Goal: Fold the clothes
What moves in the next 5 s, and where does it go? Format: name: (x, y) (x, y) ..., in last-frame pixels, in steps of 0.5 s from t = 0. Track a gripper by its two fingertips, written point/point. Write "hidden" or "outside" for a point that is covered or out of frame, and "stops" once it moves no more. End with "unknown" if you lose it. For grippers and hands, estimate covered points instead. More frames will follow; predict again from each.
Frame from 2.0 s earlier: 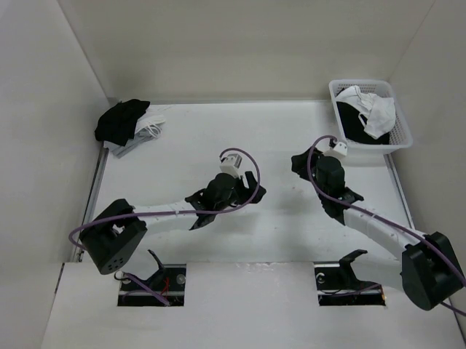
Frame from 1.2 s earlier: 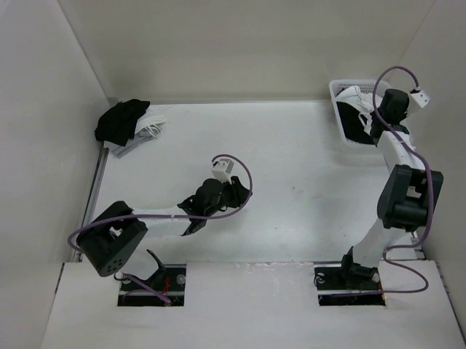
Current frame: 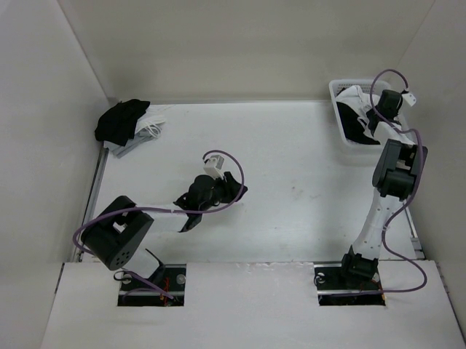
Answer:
white tank top: (370, 109) (376, 106) (276, 139) (253, 184) (253, 184) (252, 184) (244, 192) (231, 204) (218, 206) (211, 207) (226, 204)
robot's left gripper: (240, 187)/(247, 187) (241, 186)/(248, 187) (220, 172)/(227, 170) (199, 186)/(208, 183) (228, 194)/(237, 194) (234, 190)/(241, 191) (238, 175)/(240, 175) (210, 167)/(212, 167) (203, 165)/(205, 165) (201, 165)/(203, 165) (197, 169)/(200, 169)
robot's right gripper: (376, 113)/(377, 115) (394, 93)/(395, 93) (318, 97)/(320, 97) (282, 196)/(284, 196) (278, 194)/(287, 198) (277, 184)/(283, 187) (281, 171)/(281, 171) (288, 180)/(288, 180) (265, 168)/(271, 168) (227, 226)/(242, 221) (223, 232)/(223, 232)

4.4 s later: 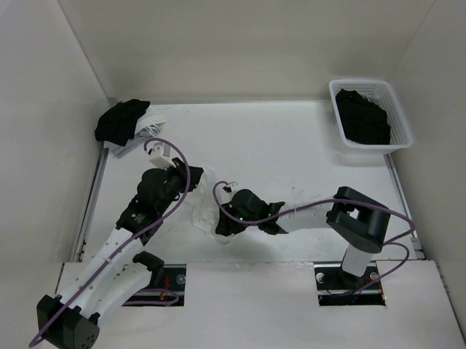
white tank top: (210, 207) (224, 205) (239, 202) (250, 201) (250, 201) (250, 201) (250, 201) (250, 201) (238, 200) (229, 204) (227, 204)
robot's left gripper: (199, 168)/(202, 168) (197, 173)/(200, 172) (202, 186)/(209, 185) (221, 204)/(233, 206) (241, 208)/(253, 214) (268, 214)/(275, 221) (272, 224)/(277, 231) (274, 218)/(276, 219) (221, 150)/(223, 150) (196, 178)/(198, 177) (190, 190)/(192, 190)
robot's right gripper: (217, 231)/(222, 229) (240, 204)/(240, 204) (243, 156)/(243, 156) (248, 136)/(253, 137) (267, 189)/(271, 190) (278, 190)/(287, 193) (288, 188)/(296, 192) (294, 184)/(301, 189) (268, 195)/(279, 198) (238, 165)/(251, 168) (228, 175)/(230, 175)

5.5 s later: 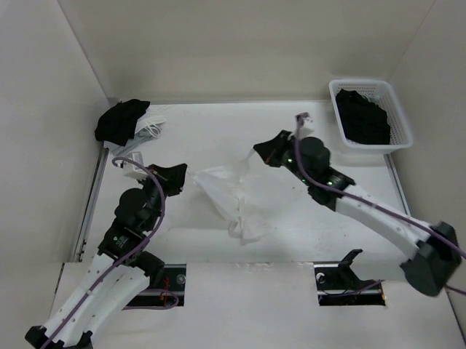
white tank top: (232, 198) (182, 205) (166, 216) (216, 205) (206, 228) (204, 231) (202, 232) (210, 220) (271, 196) (294, 223) (278, 225)
robot's left gripper: (183, 164)/(185, 163) (157, 146)/(158, 146) (178, 152)/(180, 153) (194, 157)/(196, 158) (183, 188)/(184, 189) (166, 197)/(168, 196) (166, 195)/(168, 195) (171, 177)/(173, 177) (122, 147)/(123, 147) (212, 182)/(217, 182) (238, 199)/(245, 203)
robot's right gripper: (254, 146)/(254, 146) (283, 158)/(283, 158) (212, 214)/(223, 209) (223, 195)/(236, 191) (233, 204)/(244, 203) (213, 211)/(222, 211) (221, 215)/(223, 215) (240, 183)/(240, 183) (306, 146)/(306, 146) (292, 158)/(292, 158) (262, 150)/(262, 150)

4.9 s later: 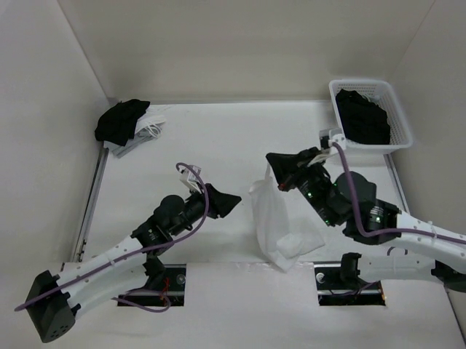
white tank top: (279, 225) (274, 224) (272, 219) (268, 215) (265, 210) (260, 204) (254, 200) (249, 199) (244, 198) (241, 188) (238, 181)
robot's left gripper: (231, 195)/(240, 197) (239, 203)/(250, 207) (230, 189)/(233, 191) (222, 186)/(233, 188) (234, 186)/(236, 186) (197, 161)/(202, 160) (239, 226)/(248, 229) (247, 224)/(249, 225) (226, 213)/(228, 213) (221, 205)/(222, 205) (203, 128)/(205, 128)
robot's right gripper: (267, 153)/(267, 153) (255, 150)/(255, 150) (258, 144)/(258, 144) (237, 138)/(237, 138) (238, 131)/(238, 131) (219, 110)/(229, 111) (291, 202)/(299, 205) (294, 225)/(300, 229) (282, 237)/(291, 241) (269, 228)/(269, 228) (284, 143)/(284, 143)

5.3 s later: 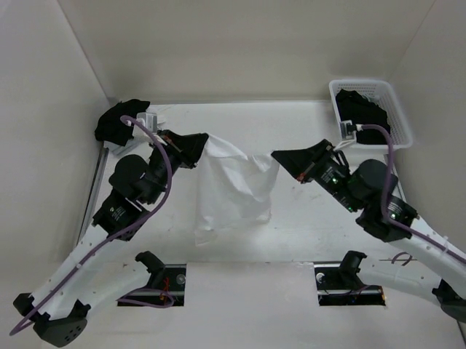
white tank top: (234, 188) (239, 186) (243, 185) (242, 183) (242, 183) (241, 182) (236, 179) (231, 175) (226, 202) (226, 209) (226, 209)
robot's left gripper: (205, 133)/(207, 133) (201, 96)/(203, 96) (198, 194)/(204, 192) (210, 214)/(218, 213) (212, 209)/(218, 208) (212, 210)/(214, 210) (203, 200)/(205, 200) (182, 165)/(183, 165) (181, 193)/(183, 192) (186, 200)/(187, 199) (187, 199)/(189, 198)
robot's right gripper: (273, 150)/(273, 150) (261, 135)/(261, 135) (268, 225)/(274, 229) (260, 220)/(263, 221) (265, 219)/(271, 220) (270, 218)/(278, 220) (267, 223)/(272, 225) (276, 181)/(276, 181) (274, 226)/(284, 228) (257, 224)/(262, 224) (246, 221)/(253, 221)

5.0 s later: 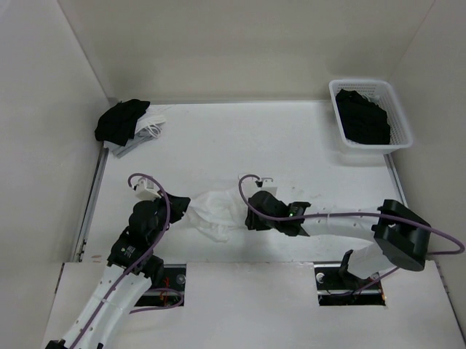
white tank top: (226, 209) (227, 205) (229, 200) (229, 190) (228, 183) (226, 98) (228, 135) (234, 180) (234, 180) (234, 174) (236, 167)
robot's left gripper: (187, 199)/(189, 198) (188, 199)/(189, 198) (181, 182)/(183, 182) (143, 144)/(145, 144) (176, 135)/(177, 134) (158, 71)/(159, 69) (181, 178)/(182, 177) (187, 195)/(188, 194) (178, 183)/(179, 182) (185, 155)/(185, 154) (186, 144)/(188, 139)
robot's right gripper: (246, 221)/(254, 221) (249, 220)/(254, 220) (266, 189)/(266, 189) (309, 167)/(309, 167) (277, 140)/(277, 140) (279, 73)/(279, 73) (277, 186)/(277, 186) (277, 224)/(277, 224) (281, 192)/(281, 192) (281, 156)/(281, 156) (275, 144)/(279, 148)

